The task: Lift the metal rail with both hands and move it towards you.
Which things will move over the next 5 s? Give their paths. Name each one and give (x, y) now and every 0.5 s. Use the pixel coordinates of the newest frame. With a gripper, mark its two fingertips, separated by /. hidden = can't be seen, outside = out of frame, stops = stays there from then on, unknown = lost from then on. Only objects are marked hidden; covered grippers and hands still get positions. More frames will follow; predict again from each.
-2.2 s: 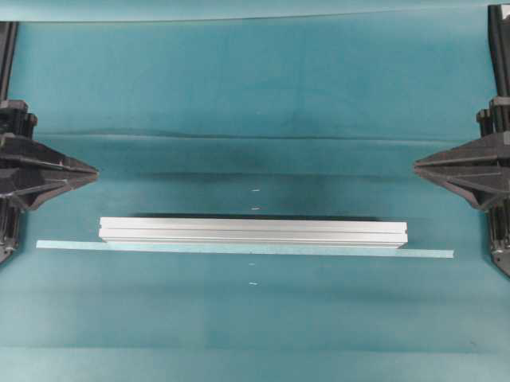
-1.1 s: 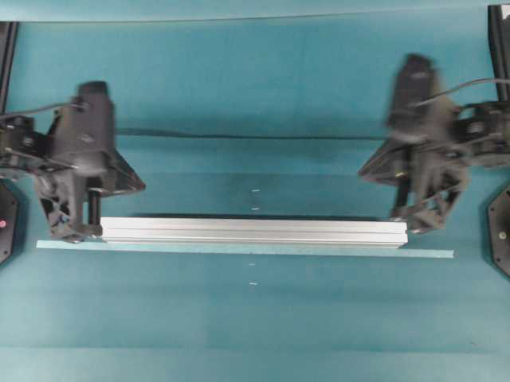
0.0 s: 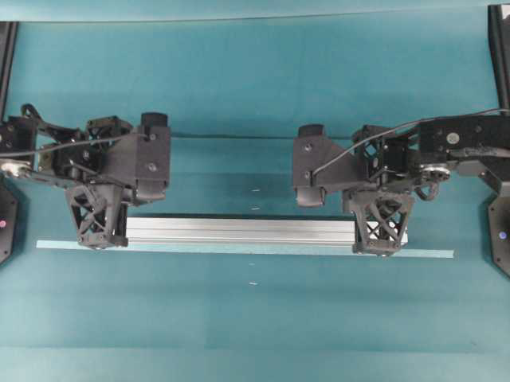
silver metal rail: (253, 232) (253, 232) (253, 232) (253, 232) (253, 232) (253, 232) (253, 232) (253, 232) (253, 233) (253, 233) (253, 219)
robot's left gripper: (168, 203)/(168, 203) (165, 201)/(165, 215) (161, 192)/(161, 249) (165, 198)/(164, 253) (167, 204)/(166, 258) (169, 210)/(168, 262) (172, 213)/(171, 264) (174, 223)/(174, 253) (177, 231)/(177, 248) (176, 230)/(176, 248) (167, 216)/(166, 236)
robot's right gripper: (342, 214)/(342, 214) (347, 236)/(346, 203) (349, 255)/(347, 202) (349, 260)/(347, 207) (355, 262)/(354, 211) (351, 264)/(351, 215) (351, 265)/(351, 218) (350, 258)/(350, 224) (350, 251)/(350, 233) (350, 250)/(350, 232) (358, 243)/(358, 223)

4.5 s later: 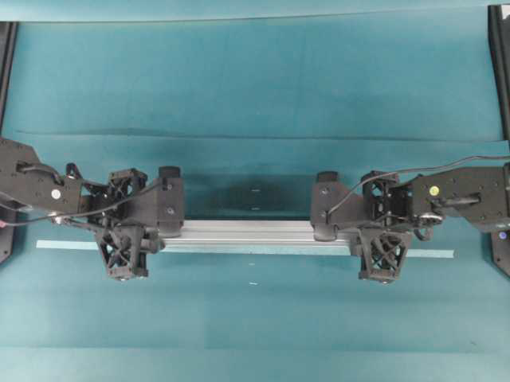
silver metal rail: (253, 233) (253, 219) (253, 204) (252, 187) (249, 177) (249, 176) (249, 176) (250, 189) (251, 204) (253, 219) (252, 224)
robot's left gripper: (176, 230)/(176, 248) (167, 216)/(166, 235) (160, 197)/(160, 219) (143, 174)/(144, 199) (135, 163)/(136, 189) (135, 163)/(135, 189) (135, 163)/(135, 189) (147, 182)/(148, 205) (159, 200)/(159, 220) (166, 208)/(167, 227) (168, 214)/(168, 231)
robot's right gripper: (350, 250)/(350, 232) (358, 243)/(358, 223) (376, 226)/(377, 204) (392, 213)/(394, 188) (395, 210)/(397, 183) (395, 209)/(397, 183) (395, 209)/(397, 183) (376, 223)/(378, 200) (363, 235)/(365, 215) (354, 240)/(356, 221) (348, 244)/(350, 225)

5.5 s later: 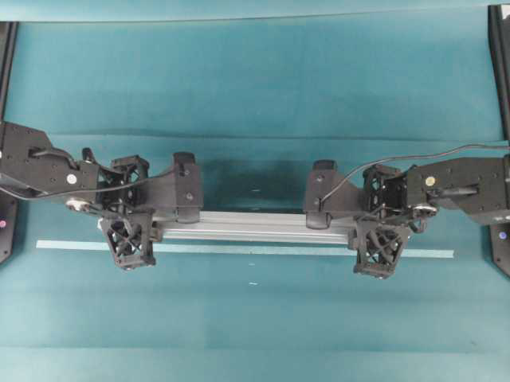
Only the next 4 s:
robot's left gripper: (171, 218)/(172, 235) (170, 222)/(172, 239) (172, 224)/(174, 241) (179, 225)/(181, 242) (179, 225)/(180, 244) (168, 212)/(171, 262) (173, 204)/(175, 257) (168, 192)/(169, 248) (166, 178)/(166, 240)
robot's right gripper: (349, 246)/(352, 228) (349, 248)/(351, 230) (348, 248)/(350, 230) (349, 248)/(351, 231) (348, 257)/(355, 220) (342, 268)/(353, 225) (323, 260)/(333, 214) (324, 244)/(333, 195) (327, 227)/(332, 172)

